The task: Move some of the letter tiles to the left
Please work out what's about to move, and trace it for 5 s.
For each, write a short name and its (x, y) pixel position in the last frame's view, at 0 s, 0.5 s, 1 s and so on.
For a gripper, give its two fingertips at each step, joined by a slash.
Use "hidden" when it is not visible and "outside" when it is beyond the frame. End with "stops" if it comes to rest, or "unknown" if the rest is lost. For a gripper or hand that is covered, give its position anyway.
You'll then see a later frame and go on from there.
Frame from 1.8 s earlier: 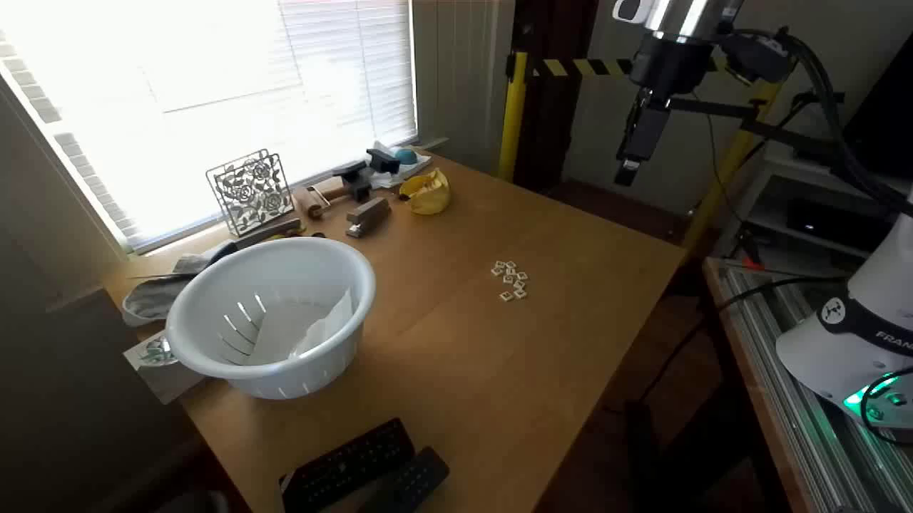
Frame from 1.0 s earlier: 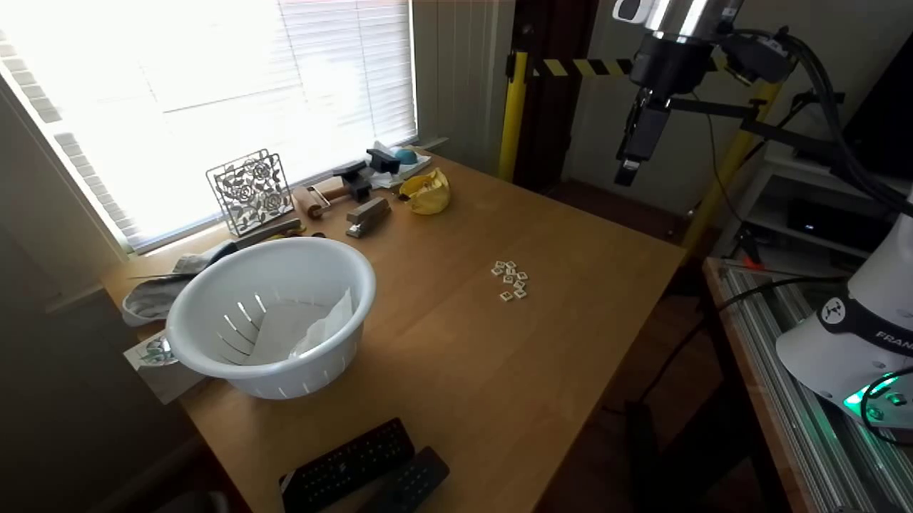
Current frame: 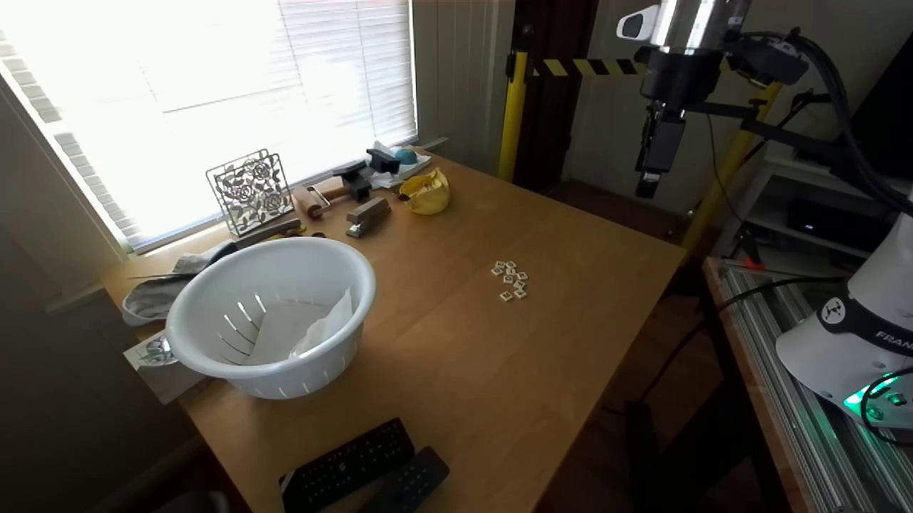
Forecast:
gripper: (641, 169)/(641, 192) (641, 169)/(641, 192) (641, 169)/(641, 192) (641, 169)/(641, 192) (645, 170)/(643, 193) (676, 185)/(673, 207) (625, 158)/(613, 171) (607, 152)/(592, 164) (606, 151)/(591, 162) (570, 183)/(558, 200) (535, 246)/(526, 275)

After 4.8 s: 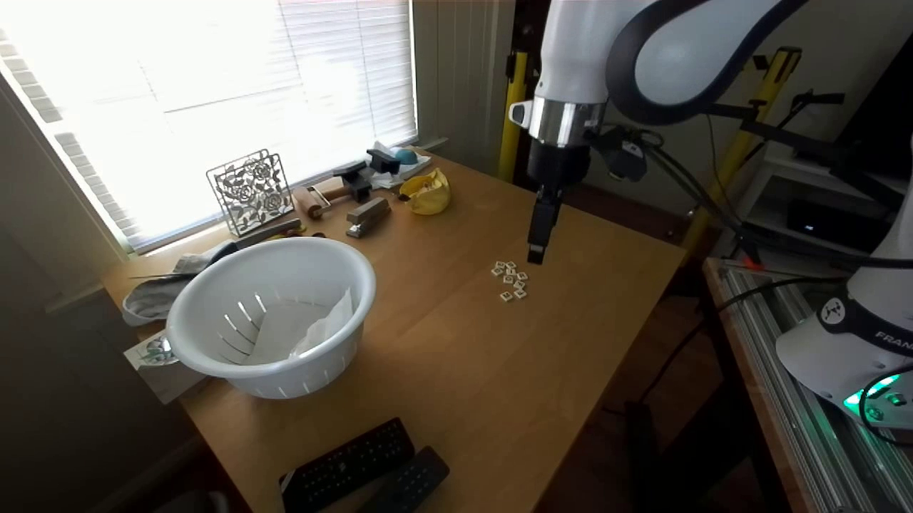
gripper: (543, 231)/(534, 257) (533, 244)/(523, 272) (528, 234)/(512, 257) (517, 238)/(496, 257) (497, 253)/(475, 274) (482, 269)/(465, 283) (483, 273)/(479, 275) (491, 264)/(491, 265) (502, 259)/(502, 260) (503, 267)/(502, 268) (502, 271)/(502, 271)

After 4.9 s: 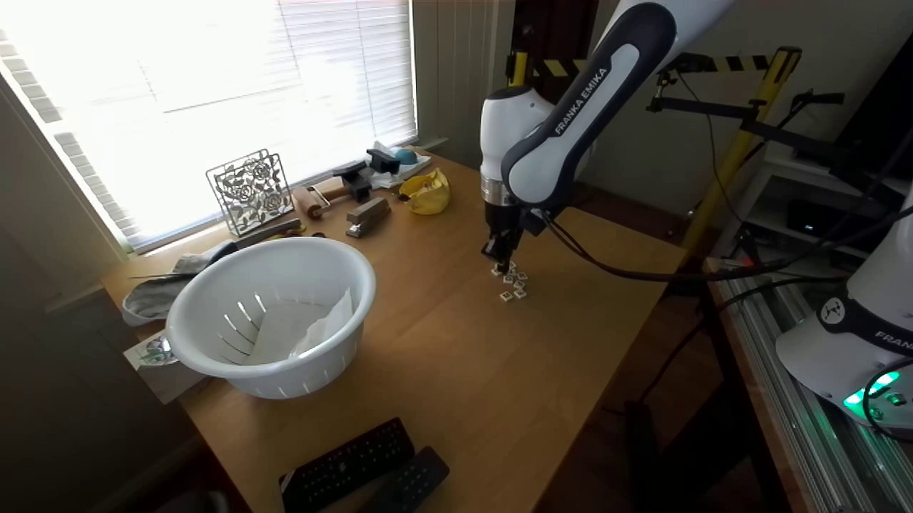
cream letter tile: (496, 271) (492, 274) (487, 277) (482, 279) stops
gripper: (503, 270)/(503, 271) (497, 273)/(496, 273) (493, 277)/(493, 277) (489, 280)/(488, 281) (486, 282)/(486, 282) (480, 277)/(479, 277) (493, 271)/(492, 272) (508, 277)/(507, 277) (513, 281)/(513, 281) (512, 280)/(512, 280) (503, 276)/(503, 277)

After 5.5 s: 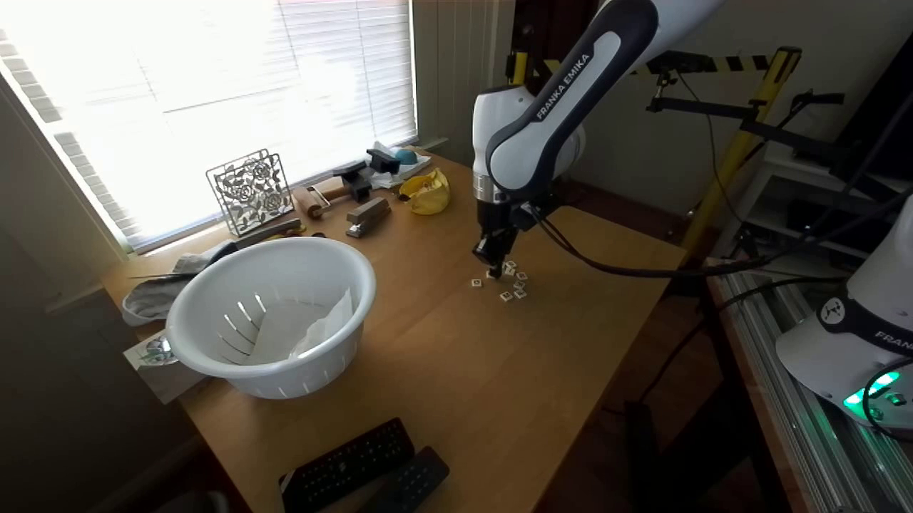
gripper: (496, 276)/(496, 276) (491, 275)/(491, 275) (487, 275)/(487, 275) (485, 277)/(485, 277) (484, 277)/(484, 277) (484, 277)/(484, 277) (474, 271)/(474, 271) (482, 260)/(481, 260) (501, 260)/(500, 260) (508, 262)/(508, 262) (508, 265)/(508, 265)

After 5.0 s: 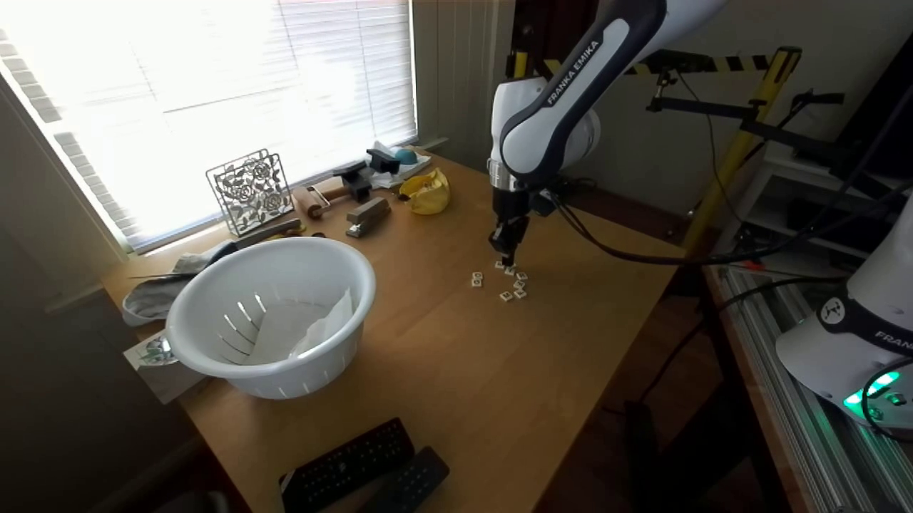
cream letter tile: (501, 265) (499, 265) (495, 265) (491, 267) (488, 268) (483, 268) stops
gripper: (508, 265)/(508, 265) (503, 265)/(503, 265) (500, 267)/(499, 267) (495, 268)/(495, 268) (492, 268)/(492, 268) (488, 268)/(488, 268) (484, 268)/(484, 269) (483, 269)/(483, 270) stops

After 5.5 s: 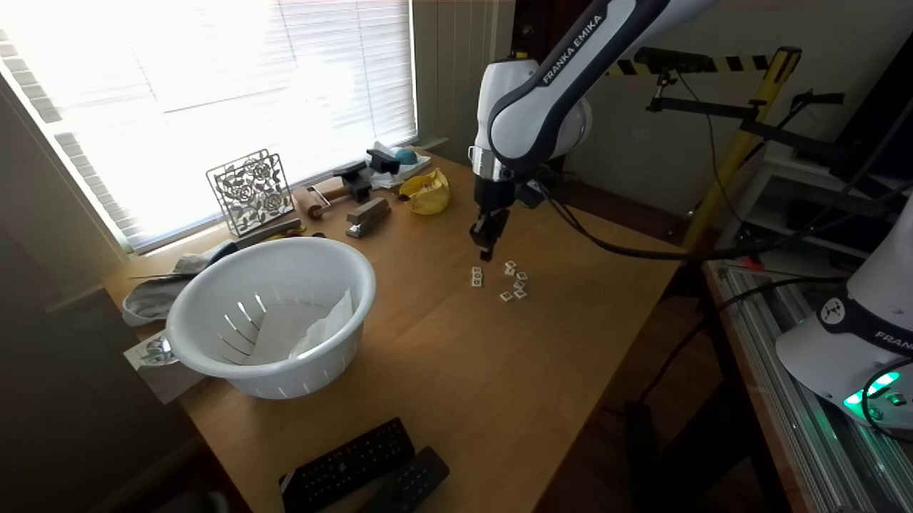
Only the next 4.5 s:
cream letter tile: (511, 264) (511, 264) (511, 264) (511, 264) (510, 264) (506, 263) (498, 263) (493, 263) stops
gripper: (486, 260)/(486, 260) (504, 255)/(503, 255) (508, 257)/(507, 257) (512, 260)/(512, 260) (515, 264)/(515, 264) (512, 263)/(512, 263) (502, 262)/(502, 263) (498, 262)/(498, 262) (493, 263)/(493, 263) (490, 262)/(490, 262)

